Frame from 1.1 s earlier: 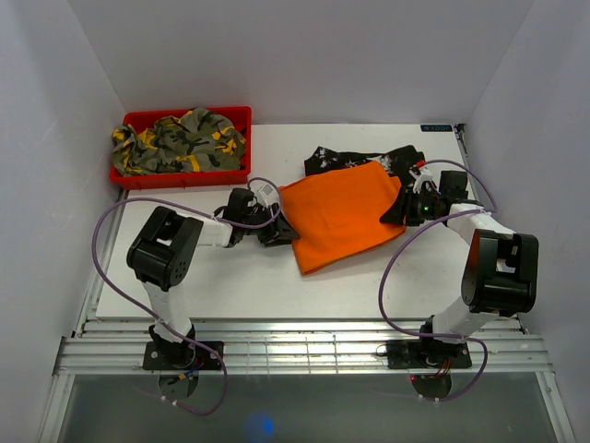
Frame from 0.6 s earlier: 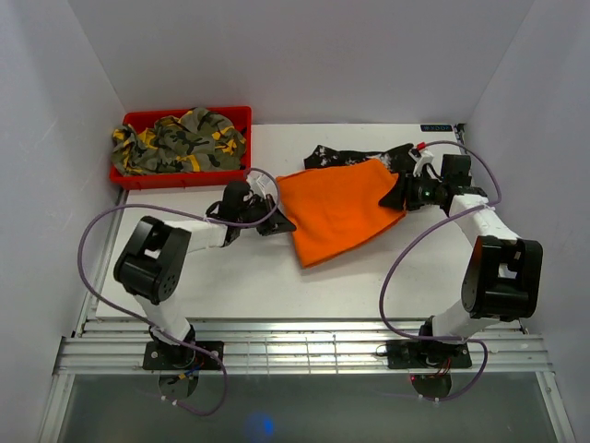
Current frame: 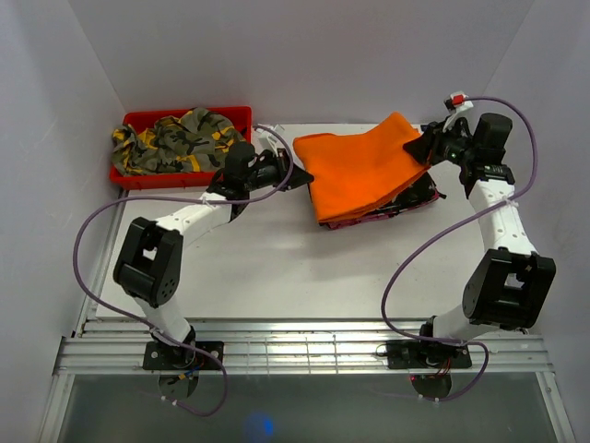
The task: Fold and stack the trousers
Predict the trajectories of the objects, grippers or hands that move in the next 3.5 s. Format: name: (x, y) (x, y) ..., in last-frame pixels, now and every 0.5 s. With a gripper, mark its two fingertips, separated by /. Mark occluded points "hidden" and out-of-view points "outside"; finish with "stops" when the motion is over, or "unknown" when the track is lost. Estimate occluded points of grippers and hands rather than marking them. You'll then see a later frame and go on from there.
orange folded trousers: (361, 170) (370, 176) (370, 178) (369, 179) (370, 178) (405, 158) (419, 152) (419, 152)
black and white patterned trousers: (370, 180) (370, 180) hidden hidden (370, 180) (404, 162) (418, 157) (418, 157)
pink patterned trousers: (374, 188) (374, 188) (374, 188) (374, 188) (374, 188) (407, 168) (420, 162) (420, 162)
robot's left gripper: (312, 177)/(312, 177) (323, 175)/(323, 175) (297, 189)/(314, 190) (278, 184)/(300, 188) (246, 188)/(272, 191) (236, 187)/(262, 190) (231, 187)/(256, 189) (214, 180)/(239, 183)
robot's right gripper: (405, 145)/(413, 142) (415, 156)/(423, 154) (407, 172)/(424, 169) (387, 142)/(409, 127) (344, 189)/(365, 181) (390, 161)/(411, 158) (398, 158)/(417, 148) (395, 176)/(417, 160)

